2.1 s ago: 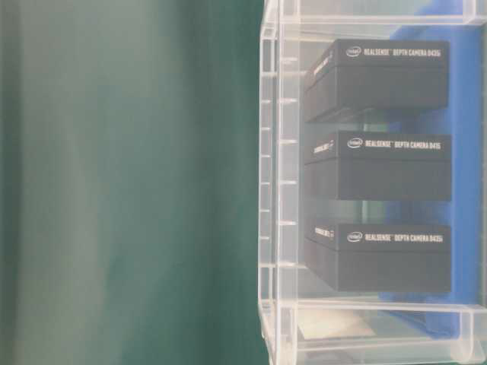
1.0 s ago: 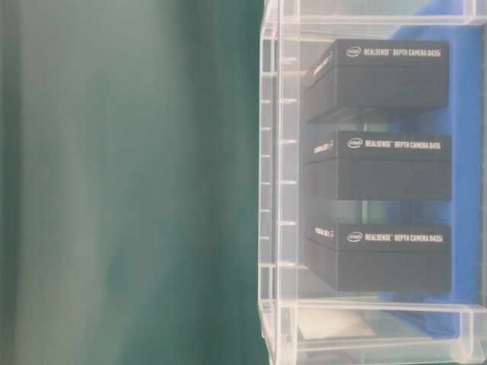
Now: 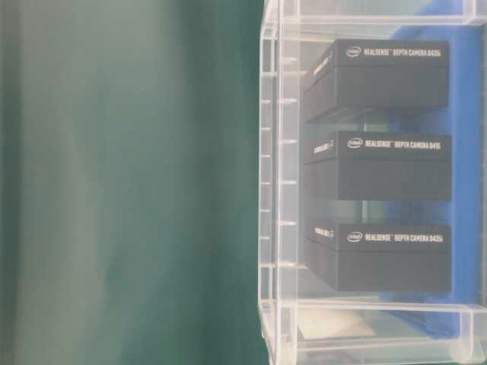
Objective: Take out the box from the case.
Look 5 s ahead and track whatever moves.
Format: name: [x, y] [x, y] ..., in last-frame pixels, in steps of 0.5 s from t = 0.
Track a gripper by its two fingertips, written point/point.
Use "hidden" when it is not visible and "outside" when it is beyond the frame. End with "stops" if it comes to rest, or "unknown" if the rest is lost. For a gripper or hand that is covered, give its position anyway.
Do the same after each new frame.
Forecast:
robot's right gripper: outside outside [219, 31]/outside [234, 138]/[243, 54] [240, 203]/[254, 121] [242, 214]/[256, 131] [243, 213]/[256, 130] [244, 213]/[258, 130] [265, 215]/[275, 132] [281, 214]/[289, 131] [295, 209]/[302, 127]

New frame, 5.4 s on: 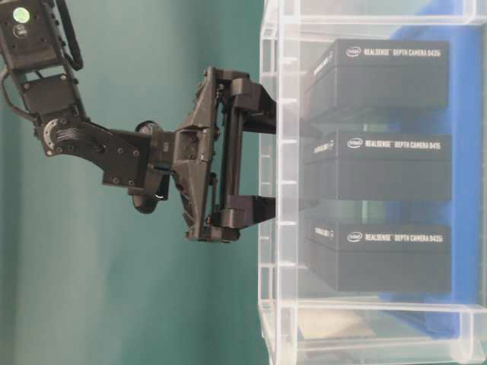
black RealSense D415 box: [382, 166] [382, 166] [382, 165] [375, 165] [319, 164] [253, 164] [212, 162] [203, 159] stops
robot's right gripper: [304, 213]/[312, 131] [330, 215]/[336, 133] [336, 204]/[341, 145] [336, 202]/[341, 142] [292, 199]/[296, 139] [202, 194]/[209, 134] [162, 194]/[170, 133] stops

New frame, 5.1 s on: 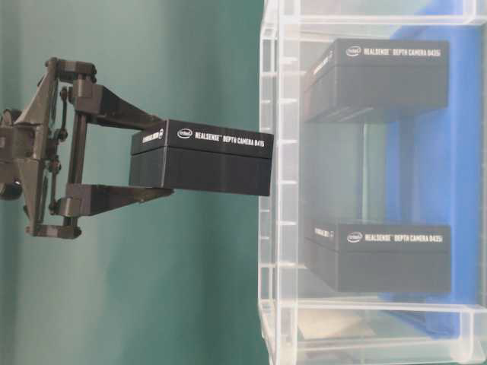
black RealSense D415 box: [202, 157] [195, 171] [190, 152] [187, 139] [189, 131] [217, 128] [276, 122] [343, 129] [411, 136] [449, 145] [463, 155]
robot's right gripper: [159, 191]/[166, 131] [145, 207]/[155, 141] [131, 200]/[140, 119] [105, 200]/[121, 98] [101, 198]/[119, 89] [105, 199]/[123, 89] [227, 192]/[235, 81] [411, 201]/[425, 86] [433, 205]/[446, 92] [430, 227]/[449, 73] [415, 220]/[431, 70]

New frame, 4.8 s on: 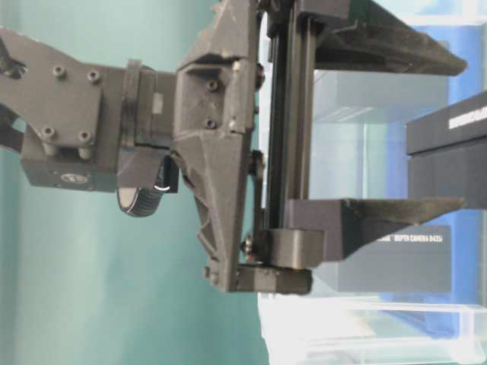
robot's right gripper: [425, 215]/[440, 64] [293, 217]/[314, 74] [177, 213]/[198, 70] [182, 143]/outside outside outside outside outside outside stops

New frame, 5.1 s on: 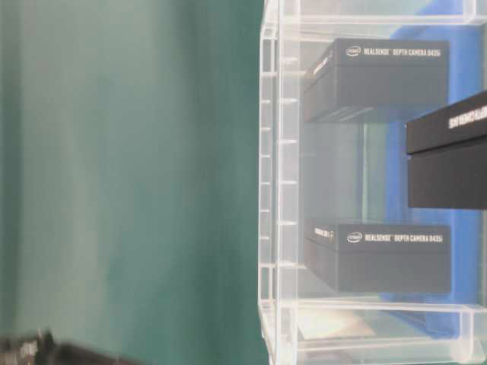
robot's left gripper: outside [157, 320]/[139, 237] [173, 274]/[157, 192] [175, 277]/[163, 196] [177, 280]/[166, 199] [177, 282]/[167, 201] [180, 284]/[171, 204] [216, 287]/[211, 208] [260, 295]/[258, 217] [308, 289]/[309, 211] [322, 289]/[324, 210]

